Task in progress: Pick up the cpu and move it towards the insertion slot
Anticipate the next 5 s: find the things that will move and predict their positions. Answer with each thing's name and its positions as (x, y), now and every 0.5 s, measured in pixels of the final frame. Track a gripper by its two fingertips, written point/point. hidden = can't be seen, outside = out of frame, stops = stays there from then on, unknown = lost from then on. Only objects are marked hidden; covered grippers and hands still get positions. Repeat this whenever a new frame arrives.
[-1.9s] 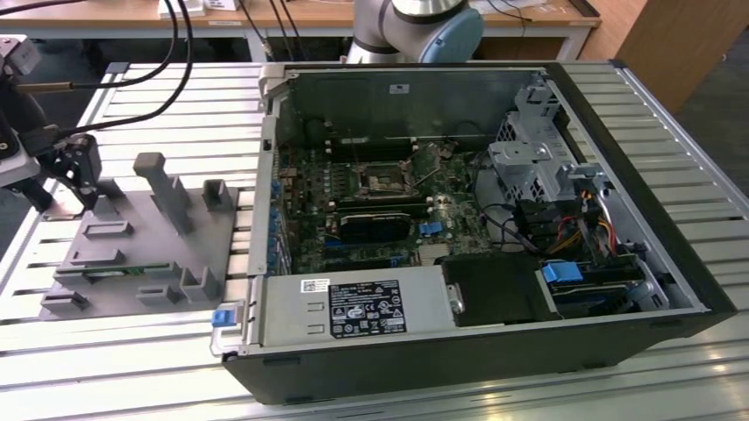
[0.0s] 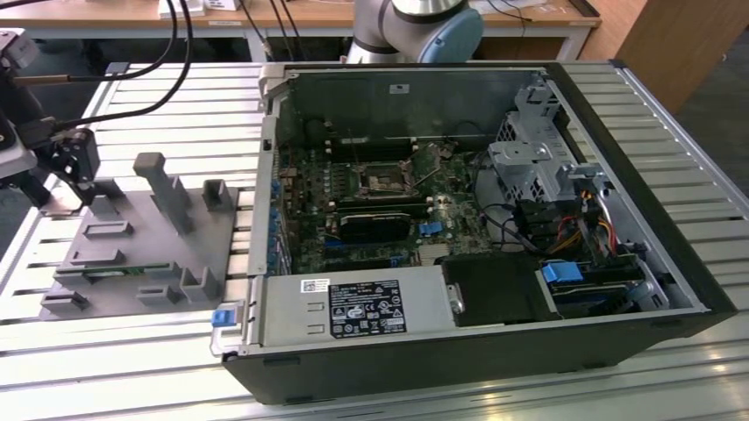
silver square CPU: (61, 202) (60, 201) (60, 200) (59, 199) (58, 197) (57, 196) (57, 195) (56, 193) (55, 191) stops
gripper: (85, 199)/(46, 201) (85, 198)/(45, 200) (84, 197)/(45, 198) (84, 196)/(44, 197) (83, 194)/(44, 196) (83, 193)/(43, 195) (82, 192)/(43, 194) (81, 191)/(41, 192) (80, 189)/(40, 191) stops

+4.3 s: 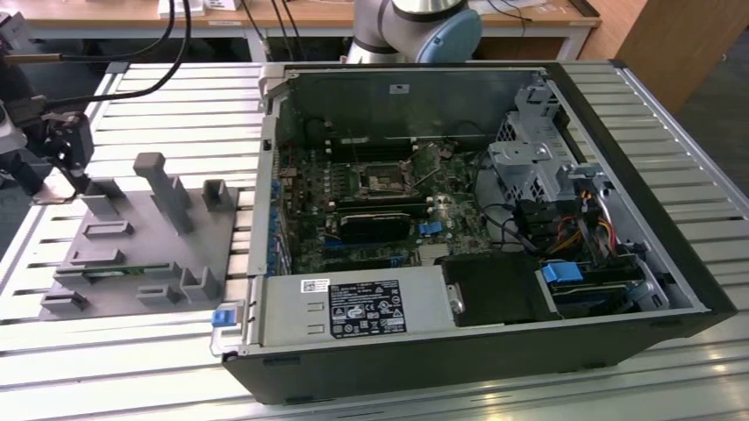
silver square CPU: (54, 189) (52, 187) (51, 185) (50, 183) (48, 181) (45, 178) (42, 176) (40, 173) (37, 169) (34, 166) (32, 163)
gripper: (79, 187)/(39, 189) (78, 185)/(37, 187) (76, 183)/(35, 185) (75, 181)/(33, 183) (73, 179)/(31, 181) (71, 177)/(29, 179) (69, 174)/(27, 176) (67, 171)/(24, 173) (64, 168)/(21, 169) (61, 165)/(18, 166) (58, 161)/(14, 162)

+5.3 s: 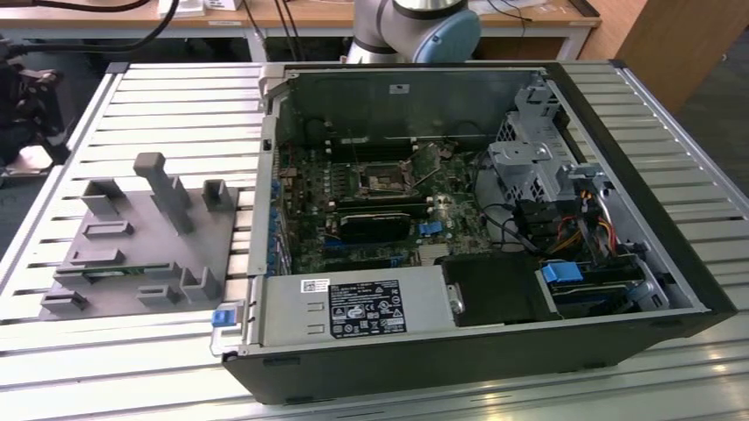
silver square CPU: (30, 160) (30, 156) (29, 151) (23, 143) (18, 136) (15, 130) (10, 122) (6, 113) stops
gripper: (57, 159)/(13, 160) (58, 154)/(14, 155) (57, 149)/(13, 151) (52, 141)/(7, 142) (45, 132)/outside (43, 126)/outside (39, 119)/outside (33, 111)/outside (31, 109)/outside (36, 109)/outside (38, 109)/outside

